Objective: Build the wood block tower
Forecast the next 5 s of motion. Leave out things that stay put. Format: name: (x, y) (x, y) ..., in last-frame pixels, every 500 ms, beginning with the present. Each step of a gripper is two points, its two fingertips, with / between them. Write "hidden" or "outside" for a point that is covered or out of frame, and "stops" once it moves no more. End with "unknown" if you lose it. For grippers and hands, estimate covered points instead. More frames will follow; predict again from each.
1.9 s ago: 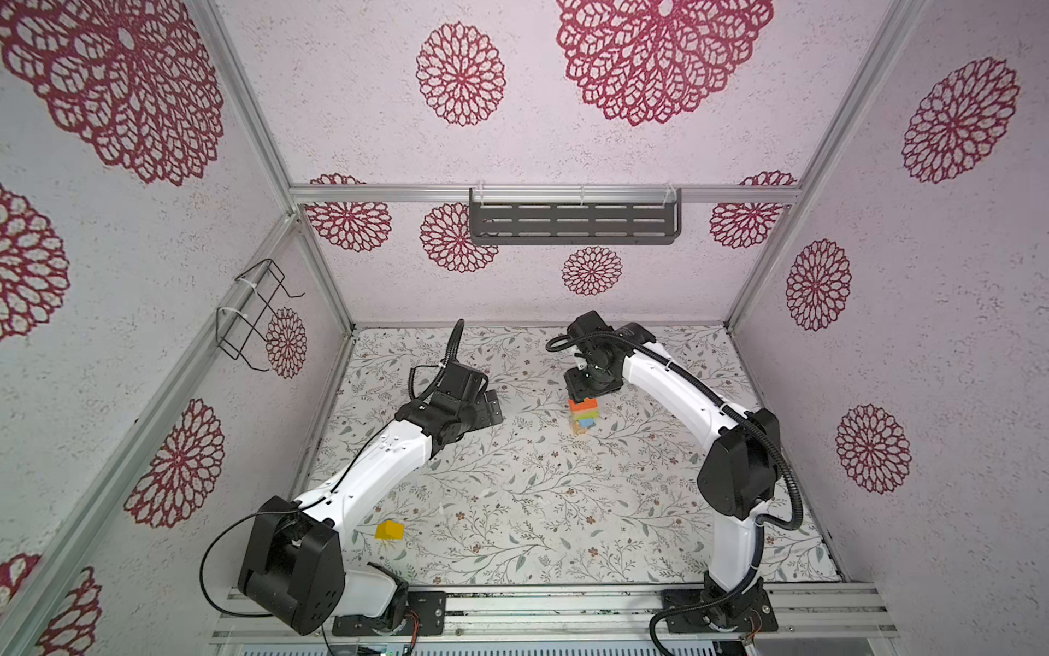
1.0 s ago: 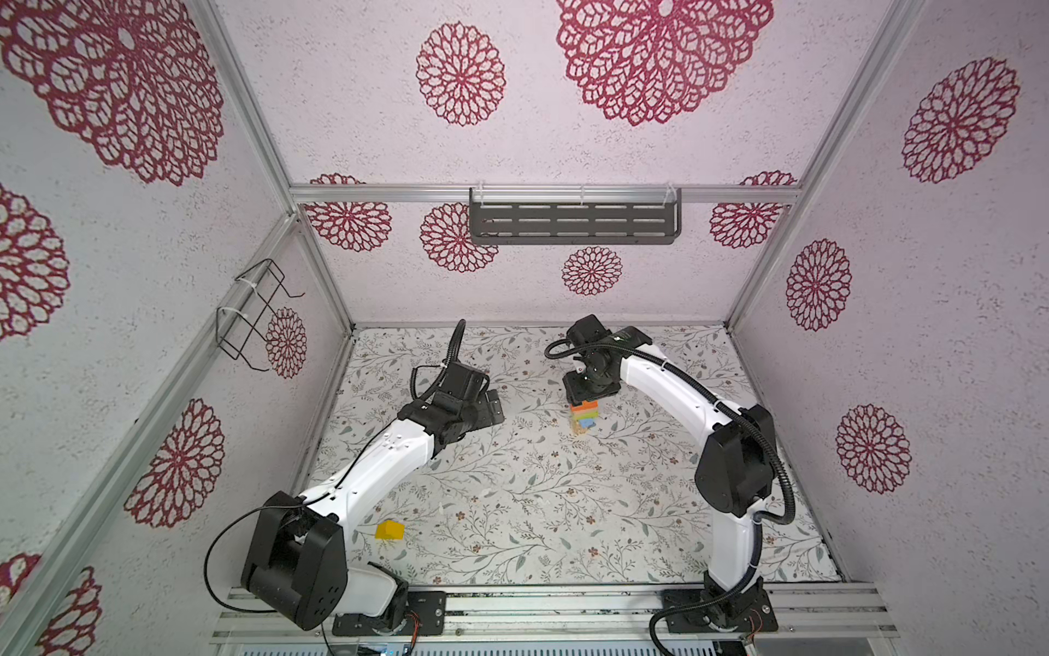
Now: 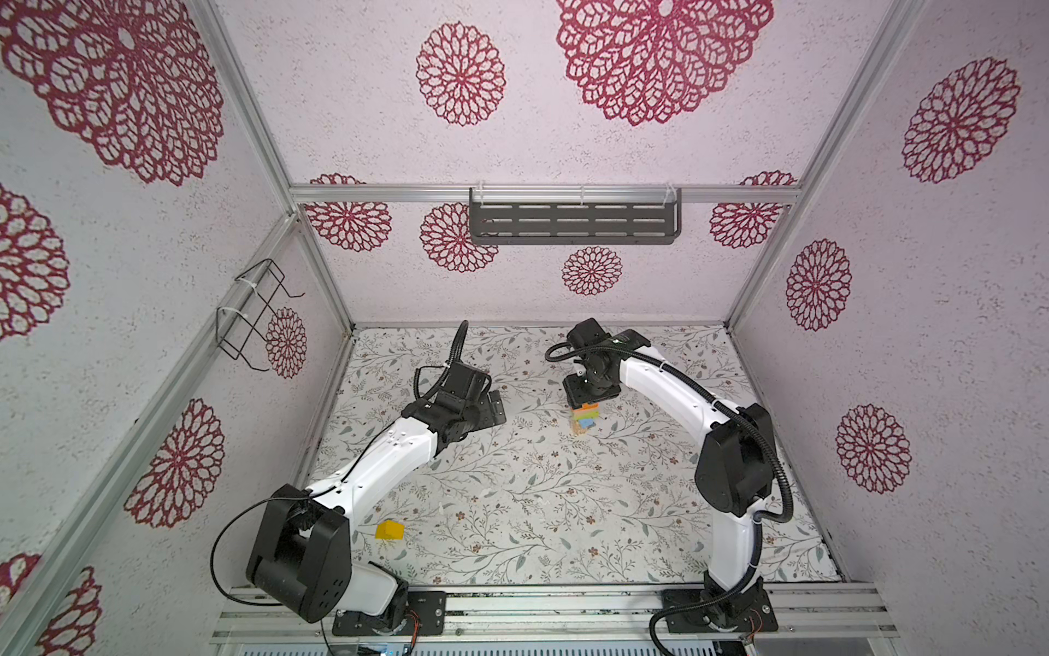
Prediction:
yellow block: (390, 530) (390, 530) (390, 530) (390, 530) (390, 530) (390, 530) (390, 530) (390, 530) (392, 528) (419, 485) (472, 435)
robot's left gripper: (458, 417)/(498, 406) (458, 417)/(498, 406) (458, 418)/(498, 407) (414, 445)/(453, 426) (370, 531)/(405, 491) (375, 546)/(402, 507) (378, 538)/(400, 508) (381, 537)/(396, 517) (384, 529)/(395, 516) (408, 485)/(420, 475) (461, 431)/(474, 425)
robot's right gripper: (571, 402)/(593, 395) (570, 401)/(595, 394) (567, 401)/(598, 393) (586, 381)/(625, 373) (580, 390)/(615, 387) (577, 389)/(608, 388) (576, 390)/(604, 389) (575, 392)/(602, 391) (574, 393)/(602, 392) (574, 392)/(603, 391) (584, 388)/(614, 388)

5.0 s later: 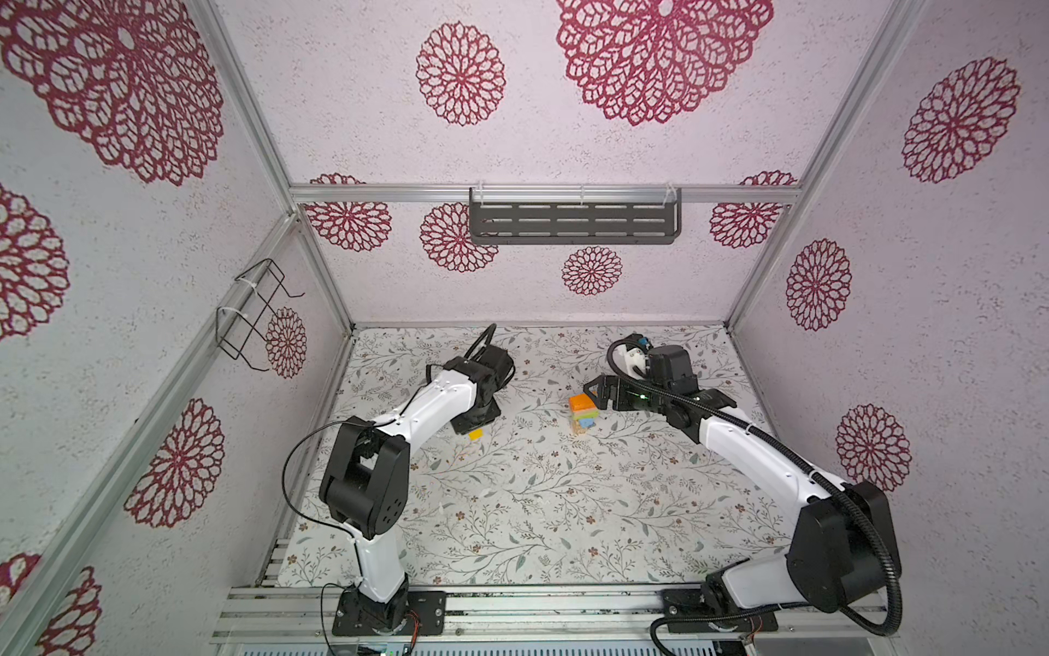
yellow block: (475, 431) (513, 403) (505, 442) (498, 470) (498, 469) (498, 469) (498, 469) (499, 467) (507, 450) hidden (585, 389)
robot's left gripper: (464, 425)/(477, 420) (502, 397)/(516, 394) (487, 457)/(500, 452) (487, 465)/(510, 454) (437, 464)/(475, 438) (385, 477)/(423, 444) (385, 478)/(424, 448) (385, 480)/(425, 450) (390, 477)/(429, 448) (419, 443)/(459, 419) (447, 427)/(485, 407)
robot's right gripper: (585, 388)/(615, 388) (618, 382)/(649, 388) (619, 409)/(645, 411) (607, 423)/(636, 421) (567, 455)/(593, 446) (491, 455)/(513, 445) (490, 463)/(510, 452) (492, 471)/(507, 463) (495, 462)/(506, 457) (541, 391)/(553, 387) (570, 384)/(582, 380)

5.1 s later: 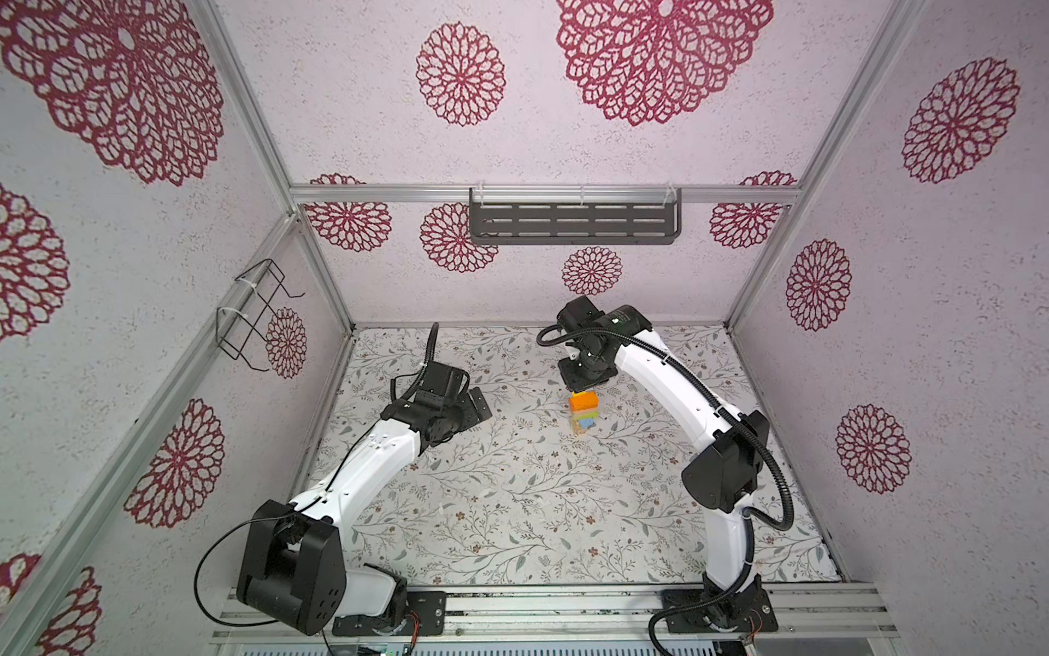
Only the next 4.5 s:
robot's left gripper: (448, 426)/(486, 406) (451, 425)/(488, 406) (452, 425)/(489, 406) (453, 425)/(490, 406) (451, 425)/(489, 406) (418, 406)/(459, 386) (359, 439)/(402, 411) (335, 438)/(375, 415) (345, 419)/(385, 402) (355, 413)/(395, 400)
robot's right gripper: (572, 386)/(583, 382) (581, 397)/(593, 393) (581, 396)/(592, 392) (582, 398)/(595, 394) (578, 397)/(600, 390) (615, 389)/(650, 384) (664, 427)/(712, 433) (689, 433)/(736, 446) (684, 429)/(729, 437) (688, 405)/(731, 414)

